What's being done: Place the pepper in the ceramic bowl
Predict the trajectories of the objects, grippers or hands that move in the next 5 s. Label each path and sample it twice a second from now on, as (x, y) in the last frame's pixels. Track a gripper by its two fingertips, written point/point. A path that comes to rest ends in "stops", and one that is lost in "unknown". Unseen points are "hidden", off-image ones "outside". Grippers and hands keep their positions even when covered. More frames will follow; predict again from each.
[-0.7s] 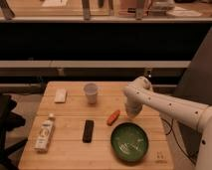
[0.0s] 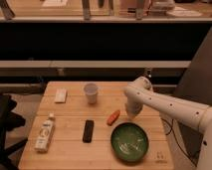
red pepper: (113, 118) (115, 119) (116, 120) (117, 121) (119, 122) (120, 123) (122, 124) (123, 125) (124, 126) (126, 126) (126, 126)
green ceramic bowl: (130, 142) (130, 143) (131, 145) (132, 146) (132, 147) (133, 148) (134, 149) (135, 150) (135, 151) (136, 153) (137, 154)
robot's right gripper: (134, 118)/(127, 112) (134, 117)/(117, 105) (126, 120)/(108, 109) (124, 124)/(105, 115) (120, 123)/(110, 119) (116, 121)/(115, 120) (118, 122)/(117, 122) (121, 124)/(120, 123) (126, 126)/(125, 125) (130, 129)/(128, 128) (130, 129)/(128, 128)

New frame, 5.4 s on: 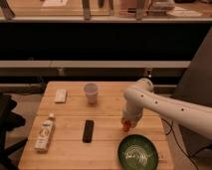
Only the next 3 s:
red pepper: (127, 125) (130, 130) (132, 133) (133, 135) (134, 136) (136, 138) (139, 141)
robot's right gripper: (130, 125)/(128, 125) (133, 131)/(132, 130) (135, 133)/(133, 133) (137, 136)/(132, 134) (139, 137)/(132, 134) (143, 139)/(131, 134) (149, 143)/(127, 133)

